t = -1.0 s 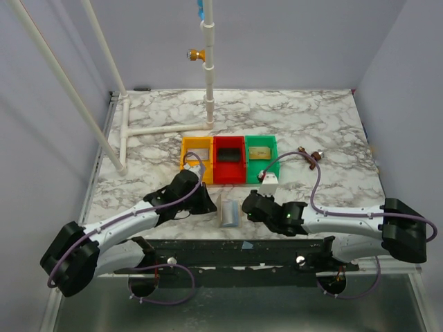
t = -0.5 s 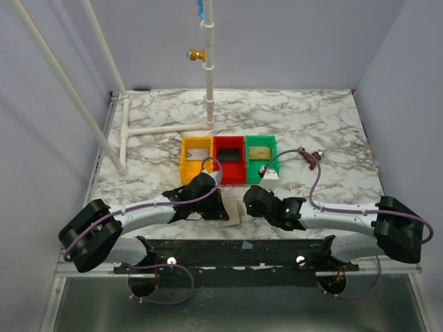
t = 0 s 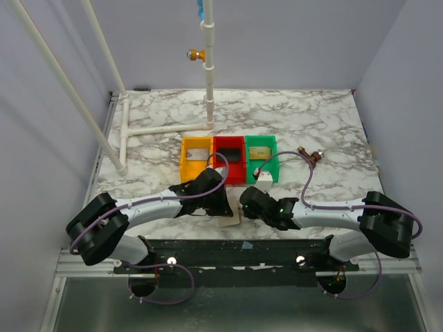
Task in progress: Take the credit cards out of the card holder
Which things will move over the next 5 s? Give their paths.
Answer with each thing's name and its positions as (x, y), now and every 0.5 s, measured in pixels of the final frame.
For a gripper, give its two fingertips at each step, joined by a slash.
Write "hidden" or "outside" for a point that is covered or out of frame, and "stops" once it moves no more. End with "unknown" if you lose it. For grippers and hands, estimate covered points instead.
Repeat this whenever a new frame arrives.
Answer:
robot's right gripper: (243, 207)/(247, 207) (244, 206)/(247, 206) (236, 204)/(240, 204) (237, 204)/(240, 204) (242, 209)/(243, 209) (240, 209)/(241, 209) (236, 208)/(238, 208) (235, 208)/(236, 208) stops

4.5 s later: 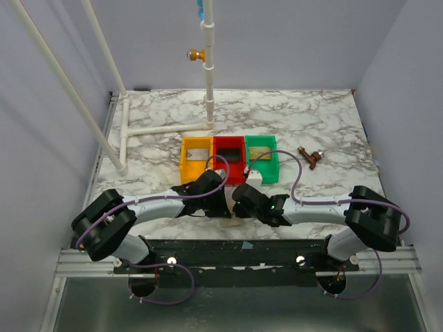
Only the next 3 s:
robot's left gripper: (230, 216)/(230, 216) (230, 215)/(230, 215) (231, 211)/(231, 211) (229, 212)/(229, 212) (223, 205)/(234, 205) (195, 170)/(216, 171) unknown
robot's right gripper: (235, 208)/(235, 208) (233, 207)/(233, 207) (234, 207)/(234, 207) (233, 201)/(235, 201) (231, 191)/(251, 192) (244, 172)/(266, 174) unknown

